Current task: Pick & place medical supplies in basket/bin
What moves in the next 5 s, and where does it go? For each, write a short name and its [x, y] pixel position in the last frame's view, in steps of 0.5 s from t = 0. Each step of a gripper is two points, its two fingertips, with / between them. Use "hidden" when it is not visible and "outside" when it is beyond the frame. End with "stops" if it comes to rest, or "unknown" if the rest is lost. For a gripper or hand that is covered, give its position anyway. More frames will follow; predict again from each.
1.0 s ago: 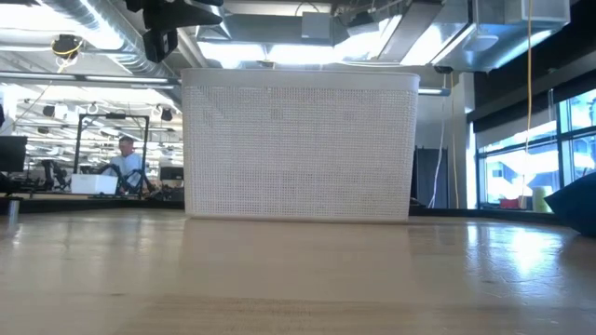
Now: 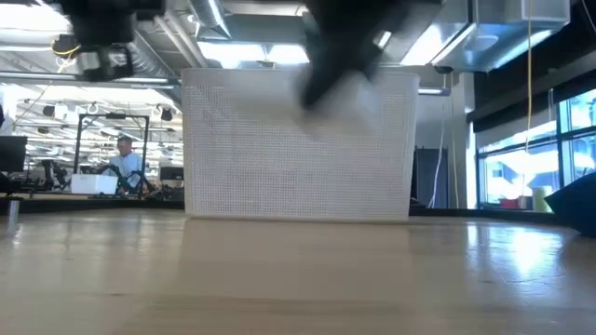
robot's left gripper: [136, 23]/[131, 1] [128, 103]/[129, 92] [167, 96]/[171, 87] [178, 95]/[183, 88] [182, 99]/[187, 94] [182, 100]/[188, 95] [183, 93]/[189, 87] [176, 73]/[178, 63] outside outside [139, 4]/outside
robot's right gripper: [320, 129]/[320, 137] outside [266, 17]/[268, 20] [257, 120]/[258, 121] [256, 165]/[257, 166] [254, 173]/[257, 173] [255, 110]/[263, 117] outside outside outside outside

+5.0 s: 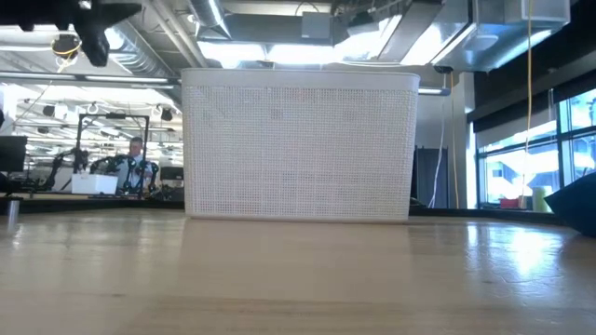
robot's left gripper: [139, 4]/outside [158, 61]/[156, 52] [167, 95]/[167, 87] [167, 100]/[168, 92] stops
robot's right gripper: outside outside outside [446, 13]/[445, 43] [477, 28]/[468, 55] [494, 39]/[476, 68] [511, 46]/[483, 75] [506, 22]/[478, 53] [529, 35]/[486, 70] stops

